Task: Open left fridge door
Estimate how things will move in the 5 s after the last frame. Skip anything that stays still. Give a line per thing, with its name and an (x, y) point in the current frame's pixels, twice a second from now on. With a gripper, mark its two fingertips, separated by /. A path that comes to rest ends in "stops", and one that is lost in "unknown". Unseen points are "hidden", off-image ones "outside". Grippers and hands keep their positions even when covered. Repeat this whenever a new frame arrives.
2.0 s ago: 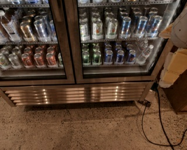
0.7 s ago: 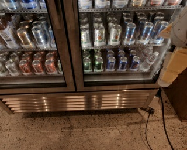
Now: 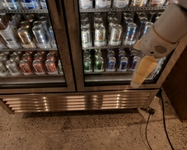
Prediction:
robot gripper: (134, 47)/(134, 86) (122, 50)/(124, 85) (112, 51)/(119, 85) (104, 53)/(117, 86) (96, 54)/(116, 87) (94, 50)/(115, 83) (93, 45)/(115, 80) (91, 39)/(114, 77) (88, 32)/(111, 74) (90, 37)/(107, 77) (93, 41)/(102, 80)

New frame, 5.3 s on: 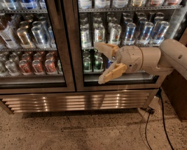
steel-framed glass fridge door: (33, 47) (33, 48) (33, 50) (36, 50) (44, 48) (49, 46) stops
robot gripper: (95, 45)/(99, 82) (95, 41)/(98, 78) (96, 38)/(96, 74) (97, 35)/(95, 70) (97, 33)/(94, 68) (98, 26)/(94, 60) (98, 19)/(90, 53) (96, 20)/(86, 53) (90, 20)/(73, 50) (90, 19)/(73, 47) (90, 16)/(71, 35)

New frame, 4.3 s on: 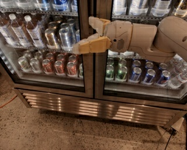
steel-framed glass fridge door: (49, 46) (49, 46) (52, 46) (56, 45) (58, 45) (56, 45) (51, 46) (42, 49) (42, 51) (51, 50) (32, 51)
robot gripper: (90, 20)/(73, 50) (90, 17)/(72, 39) (92, 16)/(72, 34) (96, 16)/(73, 32) (96, 16)/(76, 27) (93, 17)/(78, 24) (85, 20)/(78, 24) (80, 21)/(78, 23) (80, 20)/(79, 23) stops

